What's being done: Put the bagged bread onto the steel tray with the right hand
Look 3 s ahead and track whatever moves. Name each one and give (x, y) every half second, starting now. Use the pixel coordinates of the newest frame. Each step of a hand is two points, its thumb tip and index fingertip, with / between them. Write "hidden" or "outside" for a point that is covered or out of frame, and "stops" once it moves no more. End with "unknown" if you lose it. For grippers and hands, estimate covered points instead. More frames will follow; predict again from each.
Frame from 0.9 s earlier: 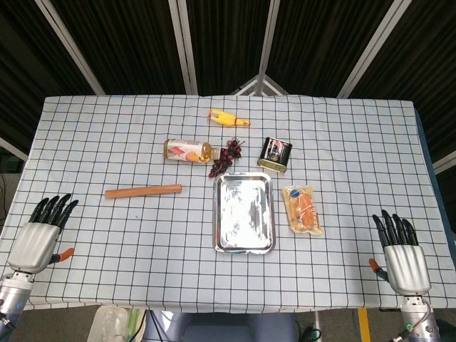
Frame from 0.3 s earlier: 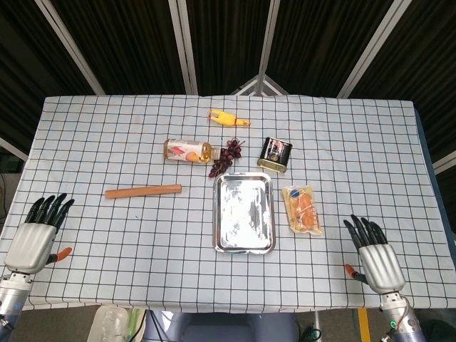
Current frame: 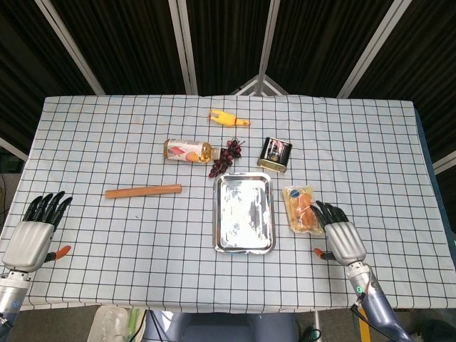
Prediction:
bagged bread: (302, 210) (301, 210) (295, 212) (276, 213) (240, 214) stops
right robot hand: (315, 249)/(311, 205) (302, 237)/(296, 197) (292, 231)/(283, 200) (274, 231)/(264, 202) (239, 234)/(228, 205) (246, 239)/(232, 198) (337, 256)/(333, 211)

